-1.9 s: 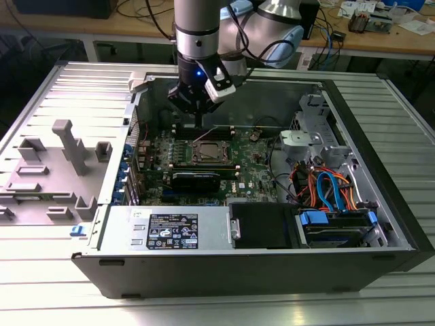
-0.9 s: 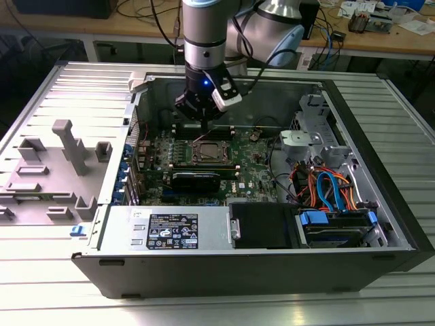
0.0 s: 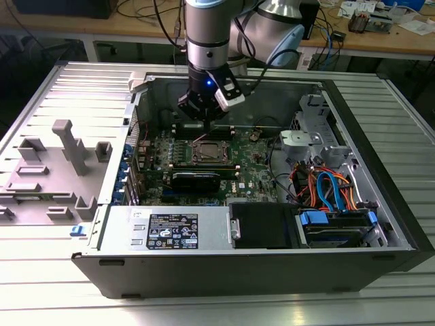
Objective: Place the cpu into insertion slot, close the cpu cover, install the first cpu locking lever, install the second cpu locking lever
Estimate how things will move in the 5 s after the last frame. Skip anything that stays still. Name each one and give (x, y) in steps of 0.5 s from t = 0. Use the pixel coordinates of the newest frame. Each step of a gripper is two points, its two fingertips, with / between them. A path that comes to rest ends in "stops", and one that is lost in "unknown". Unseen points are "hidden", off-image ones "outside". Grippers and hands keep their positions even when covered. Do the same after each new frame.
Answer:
gripper: (206, 131)/(206, 131) (207, 132)/(207, 132) (209, 133)/(209, 133) (211, 133)/(211, 133) (211, 134)/(211, 134) (211, 134)/(210, 134) (211, 135)/(211, 135) (213, 136)/(212, 136) stops

